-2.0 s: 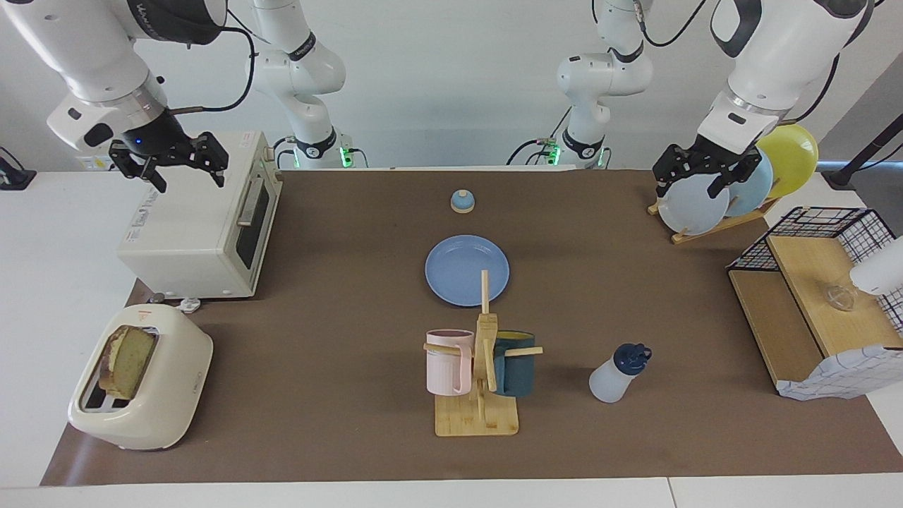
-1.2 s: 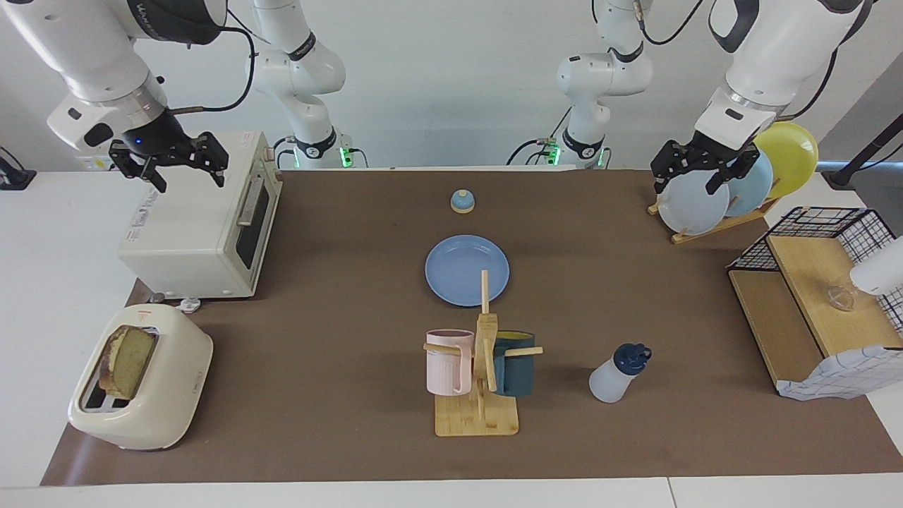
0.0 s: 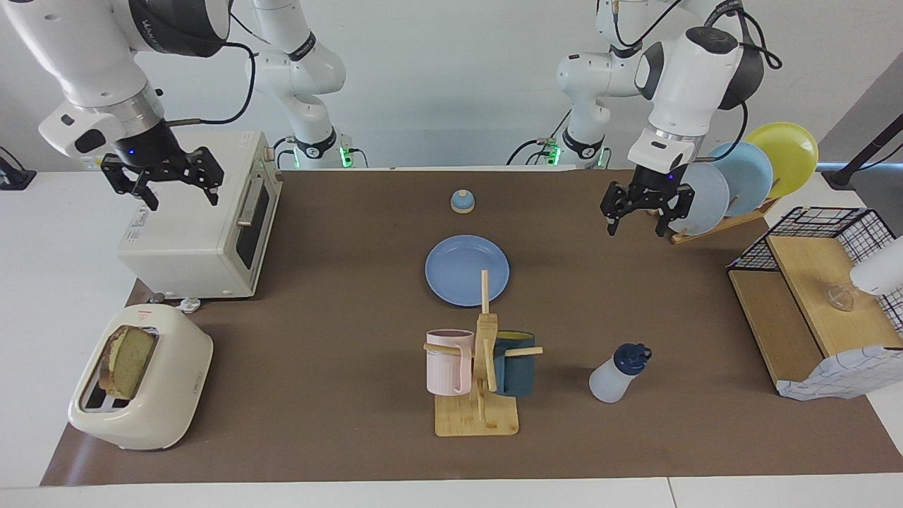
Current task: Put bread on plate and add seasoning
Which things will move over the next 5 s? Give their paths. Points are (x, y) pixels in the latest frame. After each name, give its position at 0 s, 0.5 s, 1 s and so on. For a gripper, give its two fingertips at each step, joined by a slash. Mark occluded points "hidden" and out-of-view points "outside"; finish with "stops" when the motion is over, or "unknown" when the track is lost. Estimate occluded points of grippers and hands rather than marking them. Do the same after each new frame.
slice of bread: (128, 364) (128, 364) (128, 364) (128, 364) (128, 364) (128, 364) (127, 364) (130, 365) (126, 333) (221, 272) (331, 252)
robot's left gripper: (596, 253)/(639, 254) (564, 282)/(602, 285) (563, 302)/(601, 305) (578, 330)/(616, 331) (591, 346)/(631, 344) (591, 358)/(632, 354) (600, 370)/(640, 364) (606, 381)/(646, 374) (606, 384)/(644, 376) (613, 387)/(637, 382) (617, 388)/(638, 384)
robot's right gripper: (141, 239)/(200, 232) (82, 280)/(150, 273) (93, 321)/(157, 310) (91, 329)/(151, 322) (97, 330)/(151, 326) (101, 338)/(144, 335) (97, 337)/(135, 335) (126, 338)/(133, 338) (110, 305)/(115, 305) (201, 242)/(206, 241) (334, 219)/(337, 218)

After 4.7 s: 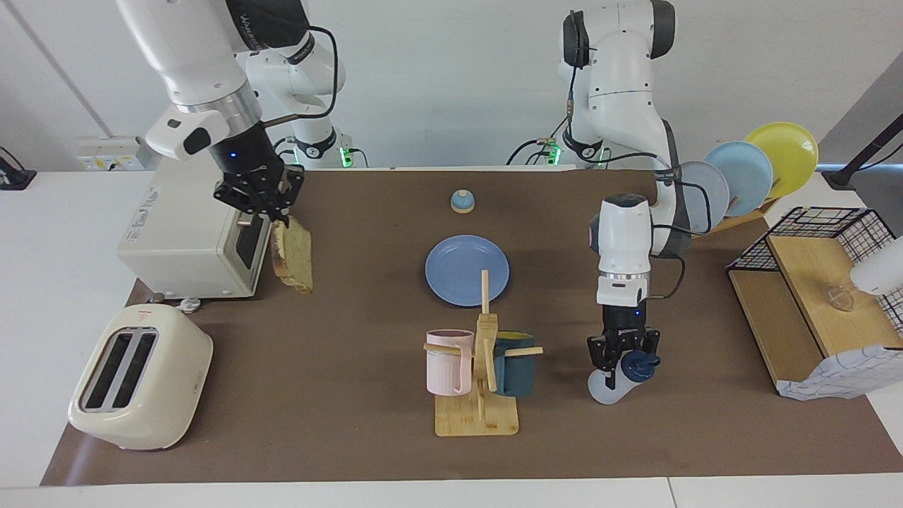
slice of bread: (292, 254) (367, 251) (423, 254) (460, 256) (468, 261) (469, 265) (464, 268) (452, 275) (453, 272) (450, 274) (446, 278)
seasoning bottle with blue cap: (621, 378) (631, 379) (641, 366) (641, 336) (641, 295) (639, 253) (624, 210) (625, 178) (621, 152) (622, 135) (629, 127)
robot's left gripper: (614, 388)/(637, 383) (626, 390)/(645, 386) (638, 378)/(658, 373) (635, 347)/(656, 343) (631, 308)/(655, 307) (627, 260)/(651, 262) (610, 215)/(634, 221) (612, 182)/(632, 193) (608, 157)/(624, 169) (610, 138)/(623, 151) (621, 128)/(632, 143)
robot's right gripper: (280, 228)/(284, 227) (356, 226)/(359, 225) (413, 230)/(416, 229) (450, 237)/(453, 236) (460, 240)/(463, 239) (459, 247)/(461, 246) (451, 249)/(453, 248) (432, 259)/(434, 258) (437, 255)/(439, 254) (425, 257)/(446, 249) (421, 257)/(452, 243)

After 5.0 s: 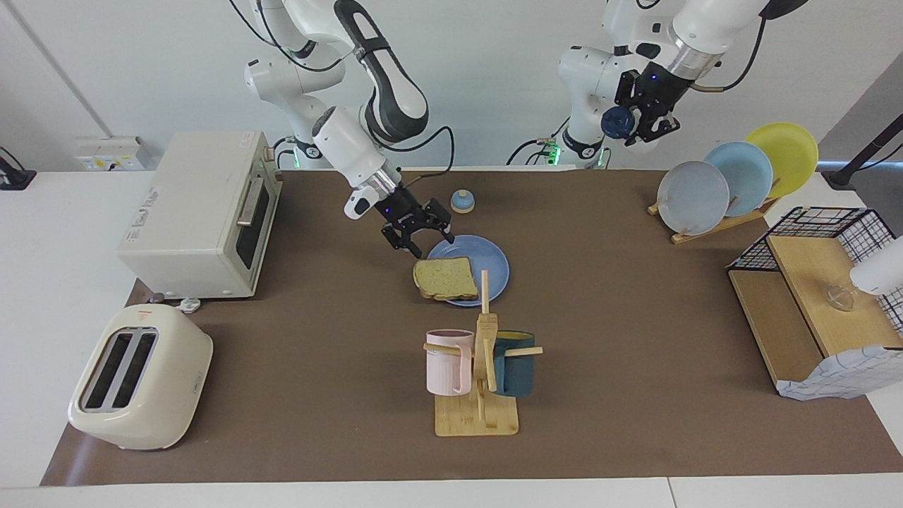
robot's right gripper: (421, 257)/(452, 243) (422, 257)/(453, 243) (367, 275)/(403, 255) (288, 255)/(332, 240) (210, 209)/(261, 202) (186, 186)/(240, 181) (191, 186)/(246, 181) (181, 187)/(236, 184) (179, 189)/(233, 186) (202, 190)/(254, 185) (336, 152)/(379, 139)

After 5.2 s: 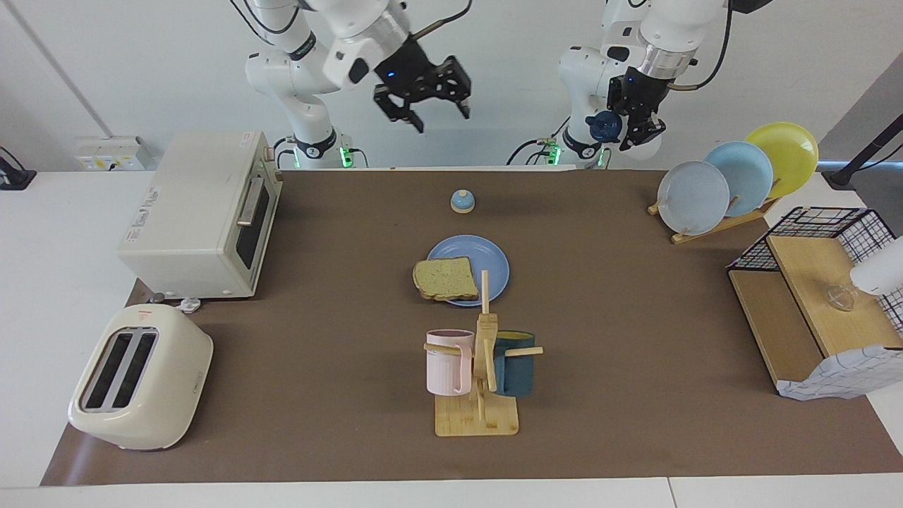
seasoning bottle with blue cap: (624, 134) (621, 137) (615, 139) (604, 141) stops
robot's left gripper: (615, 134)/(626, 148) (613, 137)/(623, 151) (608, 139)/(618, 153) (597, 139)/(606, 153) (593, 138)/(602, 152) stops
robot's right gripper: (424, 130)/(467, 117) (526, 88)/(559, 73) (548, 115)/(578, 100) (557, 124)/(580, 112) (557, 129)/(576, 119) (559, 129)/(573, 122) (558, 131)/(572, 124) (560, 131)/(570, 126) (564, 129)/(566, 128) (563, 138)/(565, 136) (555, 152)/(561, 149)

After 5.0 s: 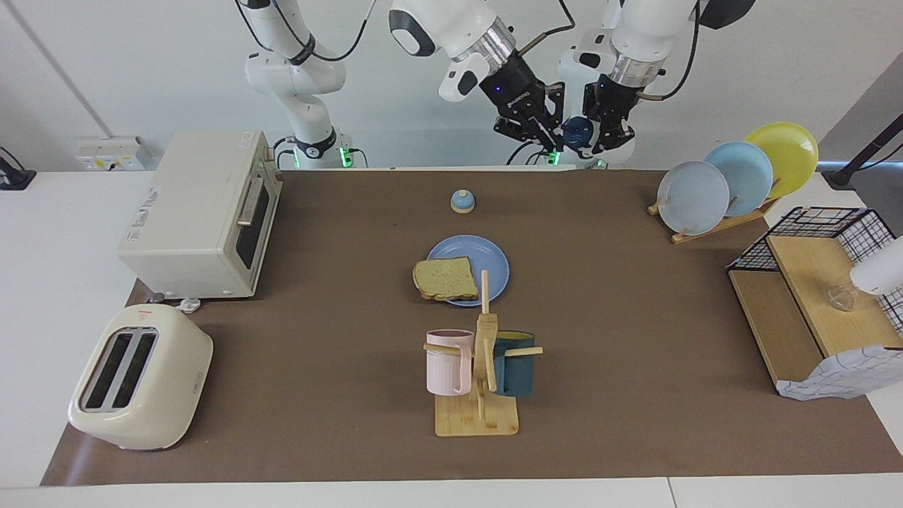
seasoning bottle with blue cap: (597, 140) (597, 140) (595, 140) (582, 138) (539, 149) (523, 161) (513, 182) (509, 202) (502, 227) (513, 233) (524, 240)
robot's left gripper: (590, 139)/(598, 152) (591, 140)/(599, 152) (588, 139)/(597, 151) (563, 138)/(572, 149) (537, 150)/(546, 160) (524, 161)/(532, 170) (509, 185)/(516, 192) (504, 217)/(510, 225) (508, 239)/(513, 246) (518, 243)/(522, 250) (524, 246)/(527, 253)
robot's right gripper: (555, 152)/(562, 149) (502, 173)/(544, 153) (339, 220)/(387, 210) (236, 177)/(290, 176) (215, 174)/(268, 173) (207, 175)/(259, 174) (203, 175)/(255, 174) (191, 176)/(243, 176) stops

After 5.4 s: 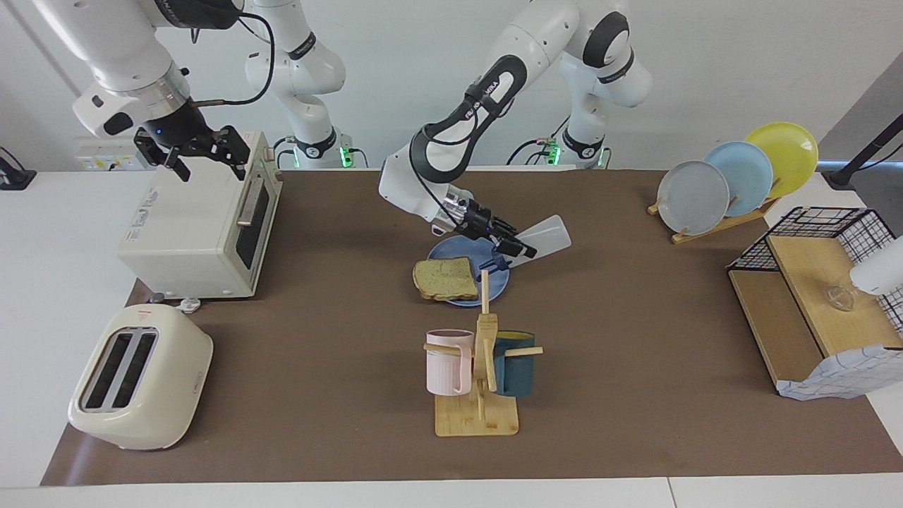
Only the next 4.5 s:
seasoning bottle with blue cap: (532, 244) (527, 238) (504, 218) (533, 235) (548, 247) (528, 235) (503, 216) (541, 242) (575, 256) (594, 252)
robot's left gripper: (538, 251)/(541, 257) (525, 240)/(527, 246) (497, 214)/(497, 219) (528, 238)/(530, 244) (557, 258)/(561, 265) (512, 229)/(514, 235) (505, 220)/(506, 225) (547, 253)/(551, 259) (569, 266)/(576, 272) (597, 255)/(608, 260)

